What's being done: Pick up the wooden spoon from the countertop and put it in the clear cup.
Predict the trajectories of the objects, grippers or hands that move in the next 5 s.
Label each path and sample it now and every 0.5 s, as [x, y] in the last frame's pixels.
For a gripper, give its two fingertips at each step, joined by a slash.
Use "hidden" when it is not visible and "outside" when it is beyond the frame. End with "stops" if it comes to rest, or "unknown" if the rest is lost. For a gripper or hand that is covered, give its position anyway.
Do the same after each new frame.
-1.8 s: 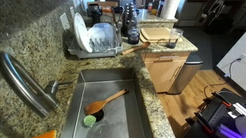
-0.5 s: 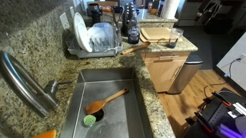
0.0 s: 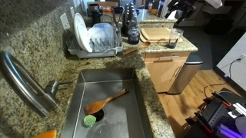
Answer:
gripper: [177, 22]/[167, 17] [176, 28]/[164, 23] [160, 40]/[148, 33] [156, 42]/[146, 35] [150, 50]/[142, 43] [143, 50]/[136, 42] [144, 50]/[137, 43] [153, 42]/[145, 36] [151, 47]/[143, 41] [149, 49]/[142, 43] [144, 54]/[137, 48]

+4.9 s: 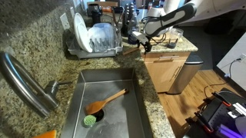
wooden spoon: [137, 48] [137, 48] [137, 48] [137, 48] [137, 48] [137, 48] [139, 48] [140, 49] [144, 48] [155, 41] [164, 31]
gripper: [144, 54]/[138, 48] [143, 52]/[137, 46] [143, 52]/[138, 45] [142, 52]/[136, 46] [141, 53]/[135, 47] [141, 54]/[136, 48] [142, 52]/[138, 49] [141, 51]/[140, 49] [144, 50]/[142, 49] [158, 41]/[157, 40] [165, 36]/[163, 35]

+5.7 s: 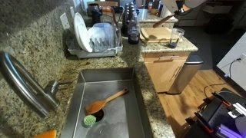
wooden spoon: [172, 16] [178, 11] [184, 5] [188, 2] [188, 4] [188, 7] [187, 10] [186, 13] [185, 14] stops
gripper: [175, 15]/[173, 13] outside outside outside outside [210, 0]/outside [205, 3]/[203, 1] [194, 11]/[192, 9] [194, 11]/[192, 9] [197, 12]/[195, 10] [196, 13]/[194, 12]

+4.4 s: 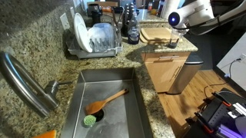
wooden spoon: [185, 15] [185, 15] [184, 14] [184, 14] [184, 13] [185, 13] [185, 14] [186, 16] [185, 19] [185, 22] [185, 23]
gripper: [197, 11]/[195, 10] [197, 13]/[194, 11] [193, 14]/[190, 12] [192, 14]/[189, 12] [195, 8]/[192, 7] [192, 10]/[189, 9] [188, 15]/[185, 14] [187, 18]/[185, 17] [187, 20]/[185, 19] [187, 23]/[184, 22] [186, 24]/[184, 23]

